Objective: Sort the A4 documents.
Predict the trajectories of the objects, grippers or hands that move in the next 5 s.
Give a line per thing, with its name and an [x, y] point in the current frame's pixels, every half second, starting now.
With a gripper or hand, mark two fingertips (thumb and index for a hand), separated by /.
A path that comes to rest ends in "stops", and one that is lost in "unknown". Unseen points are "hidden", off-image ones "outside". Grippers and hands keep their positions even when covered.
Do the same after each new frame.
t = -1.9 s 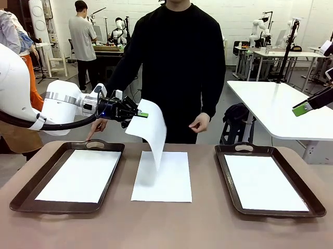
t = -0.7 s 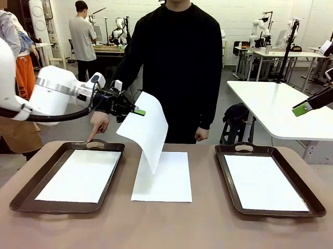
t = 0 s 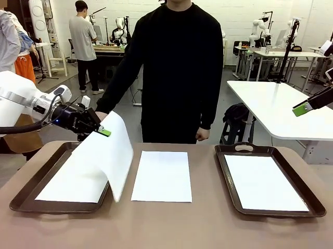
white A4 sheet: [109, 155] [101, 163] [88, 171] [81, 179] [76, 177] [79, 175] stops
hand on the left: [103, 132]/[87, 142] [103, 132]/[87, 142] [103, 132]/[88, 142] [103, 133]/[88, 142] [104, 134]/[87, 144] [104, 134]/[87, 144] [103, 133]/[87, 144] [103, 132]/[88, 143] [104, 131]/[88, 141] [133, 125]/[129, 128] [142, 132]/[138, 135]
robot's left gripper: [110, 136]/[110, 136] [101, 145]/[101, 145] [82, 155]/[82, 155] [71, 172]/[71, 172] [62, 171]/[62, 171] [66, 168]/[66, 168] [73, 166]/[70, 167] [75, 163]/[63, 168] [74, 161]/[56, 167] stops

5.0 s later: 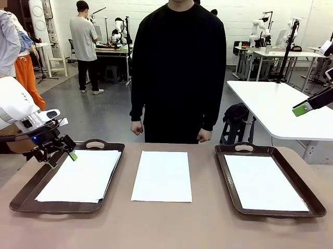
robot's left gripper: [74, 160]/[56, 167] [74, 160]/[56, 167] [74, 160]/[56, 167] [82, 134]/[66, 134] [91, 107]/[79, 103] [86, 102]/[77, 99] [85, 109]/[77, 107] stops

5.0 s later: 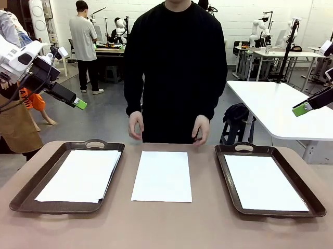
white A4 sheet: [163, 176] [163, 176] [164, 177] [167, 140] [158, 120] [161, 116] [161, 113] [160, 113] [158, 113] [160, 112] [165, 112]
hand on the left: [142, 131]/[140, 139] [145, 149]/[141, 151] [146, 152]/[141, 154] [142, 129]/[150, 126] [142, 113]/[150, 112] [144, 108]/[152, 108] [145, 107]/[153, 107] [125, 117]/[126, 122] [92, 135]/[80, 147] [97, 133]/[85, 144] [102, 132]/[88, 143]
hand on the right: [193, 136]/[195, 145] [183, 151]/[189, 154] [182, 151]/[187, 154] [181, 132]/[186, 136] [178, 117]/[182, 123] [181, 114]/[185, 119] [182, 112]/[183, 118] [180, 112]/[181, 118] [176, 112]/[179, 118] [181, 112]/[184, 118] [185, 111]/[188, 116]

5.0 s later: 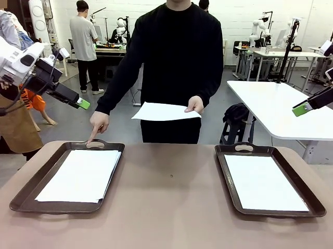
white A4 sheet: [165, 112] [164, 113] [164, 114] [163, 115] [165, 116] [166, 117] [167, 116] [168, 117] [168, 118] [168, 119] [166, 125]
hand on the right: [185, 111]/[188, 116] [183, 112]/[187, 117] [183, 112]/[187, 117] [183, 112]/[187, 117] [184, 112]/[189, 118] [185, 113]/[190, 118] [185, 113]/[190, 118] [186, 113]/[191, 118] [187, 114]/[192, 119] [187, 114]/[192, 119] [190, 115]/[194, 120]
robot's left gripper: [88, 107]/[81, 106] [109, 111]/[104, 116] [127, 106]/[121, 117] [139, 103]/[134, 116] [147, 106]/[142, 120] [150, 105]/[146, 122] [153, 107]/[151, 126] [155, 109]/[154, 120] [156, 113]/[156, 115] stops

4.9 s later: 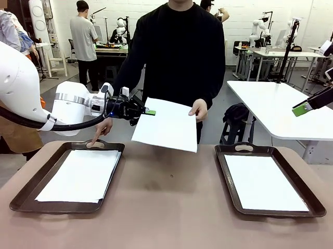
white A4 sheet: [168, 124] [162, 131] [158, 131] [155, 131] [132, 144] [99, 148] [92, 163] [88, 164] [84, 171] [79, 174] [76, 176]
hand on the right: [189, 114]/[194, 119] [193, 120]/[196, 123] [198, 138]/[201, 141] stops
robot's left gripper: [156, 114]/[156, 114] [155, 114]/[155, 114] [155, 114]/[155, 114] [154, 115]/[154, 115] [130, 124]/[130, 124] [103, 131]/[103, 131] [95, 143]/[95, 144] [86, 148]/[86, 148] [82, 159]/[82, 159] [74, 161]/[74, 161] [69, 164]/[69, 164]

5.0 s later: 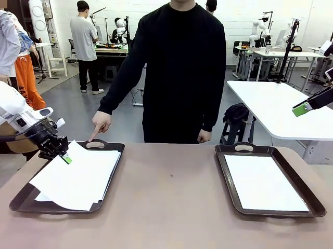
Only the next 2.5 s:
robot's left gripper: [69, 164]/[69, 164] [69, 162]/[69, 162] [76, 163]/[74, 165] [79, 159]/[67, 165] [73, 161]/[58, 167] [75, 155]/[56, 159]

